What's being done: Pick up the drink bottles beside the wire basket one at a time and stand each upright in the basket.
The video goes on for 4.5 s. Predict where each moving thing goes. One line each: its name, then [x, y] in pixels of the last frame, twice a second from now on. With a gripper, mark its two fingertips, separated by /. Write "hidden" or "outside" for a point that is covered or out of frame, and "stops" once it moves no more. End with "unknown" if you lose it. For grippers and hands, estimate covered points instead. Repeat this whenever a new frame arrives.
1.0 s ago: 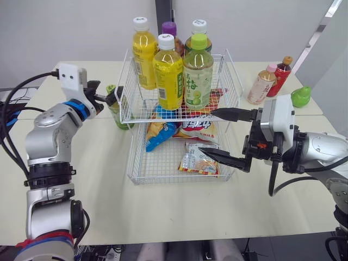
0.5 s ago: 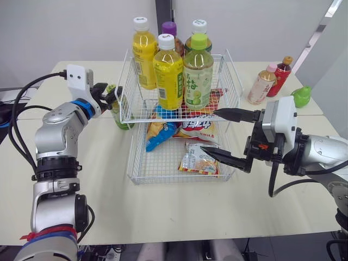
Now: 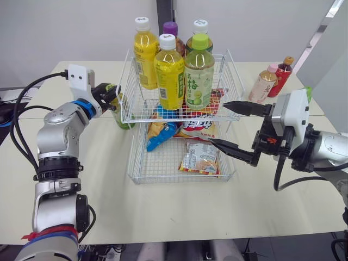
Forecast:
green tea bottle with green cap: [120, 109] [114, 78] [108, 47] [110, 35] [122, 50] [134, 66] [138, 73] [137, 74] [138, 74] [140, 74]
left gripper: [120, 86]/[110, 84] outside outside outside outside [147, 37]/[141, 33] [148, 36]/[138, 29] [137, 27]/[122, 17] [98, 35]/[78, 26] [49, 90]/[16, 78]
right gripper: [222, 104]/[208, 139] [229, 96]/[216, 132] [236, 88]/[224, 126] [239, 85]/[226, 123] [235, 89]/[221, 128] [231, 93]/[216, 132] [230, 96]/[215, 134] [232, 96]/[216, 134] [254, 85]/[236, 121] [306, 61]/[283, 88]

